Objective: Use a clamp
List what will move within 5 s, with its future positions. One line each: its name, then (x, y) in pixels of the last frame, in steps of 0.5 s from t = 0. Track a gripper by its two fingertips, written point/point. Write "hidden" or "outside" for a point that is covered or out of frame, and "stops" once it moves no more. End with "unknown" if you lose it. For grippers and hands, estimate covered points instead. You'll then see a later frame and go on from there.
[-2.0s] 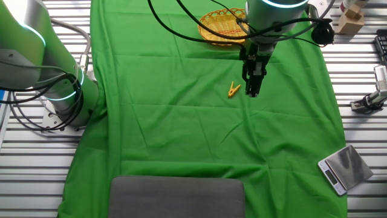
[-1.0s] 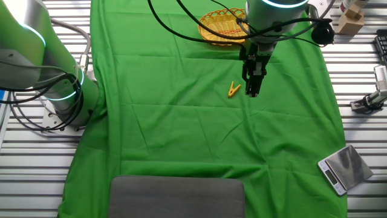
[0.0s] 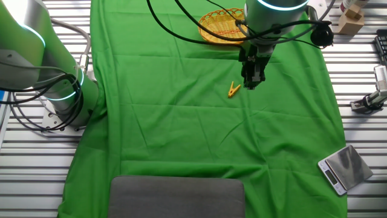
gripper: (246, 71)/(247, 87) (246, 78)/(247, 80) (246, 79)/(246, 79) (251, 83)/(251, 83) (272, 93)/(272, 93) (275, 97)/(275, 97) (272, 95)/(272, 95) (264, 91)/(264, 91) stops

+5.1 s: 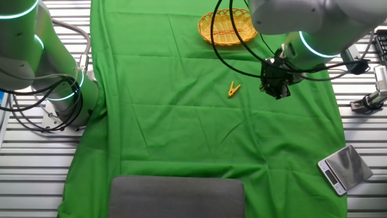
gripper: (263, 90)/(263, 90) (263, 89)/(263, 89) (255, 84)/(255, 84) (247, 84)/(247, 85) (242, 80)/(246, 90) (241, 81)/(247, 91) (239, 80)/(248, 93) (240, 81)/(250, 95) (241, 84)/(249, 95) (240, 85)/(251, 98) (240, 84)/(251, 98)

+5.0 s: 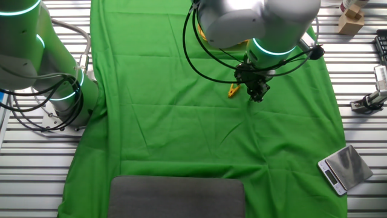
yellow clothespin clamp: (233, 90) (233, 90) (234, 91) (235, 92) (235, 93) (235, 93) (235, 93) (235, 93) (235, 93) (235, 94) (236, 98)
gripper: (240, 84)/(251, 98) (240, 84)/(251, 98) (242, 86)/(253, 99) (245, 93)/(258, 105) (246, 94)/(258, 107) (246, 87)/(257, 100) (241, 83)/(253, 97) (239, 81)/(254, 98) (239, 82)/(254, 99) (240, 88)/(253, 102) (246, 98)/(259, 111)

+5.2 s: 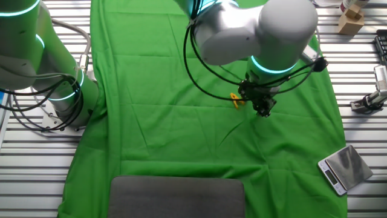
gripper: (245, 101)/(258, 114) (243, 104)/(256, 116) (247, 100)/(261, 114) (246, 92)/(264, 109) (244, 91)/(262, 103) (240, 91)/(258, 98) (237, 91)/(254, 97) (236, 94)/(253, 100) (233, 95)/(251, 101) stops

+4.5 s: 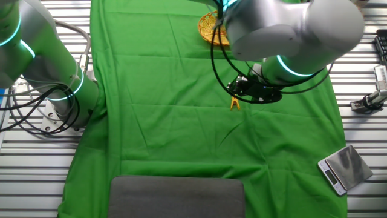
gripper: (233, 95)/(250, 101) (233, 95)/(250, 101) (232, 97)/(249, 103) (230, 98)/(247, 104) (228, 100)/(245, 106) (226, 102)/(243, 107) (226, 102)/(243, 108) (226, 102)/(243, 108) (229, 104)/(240, 108) stops

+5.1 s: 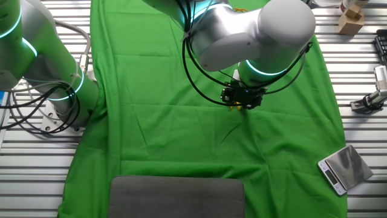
yellow clothespin clamp: (235, 102) (235, 102) (235, 103) (235, 103) (238, 102) (242, 99) (249, 96) (253, 91) (255, 78) (256, 76) (256, 72)
gripper: (229, 105)/(240, 108) (229, 105)/(240, 109) (230, 106)/(239, 108) (233, 106)/(236, 108) (234, 105)/(237, 106) (236, 101)/(239, 103) (244, 97)/(247, 100) (247, 88)/(250, 91) (250, 78)/(252, 81) (251, 76)/(253, 79) (252, 73)/(255, 75)

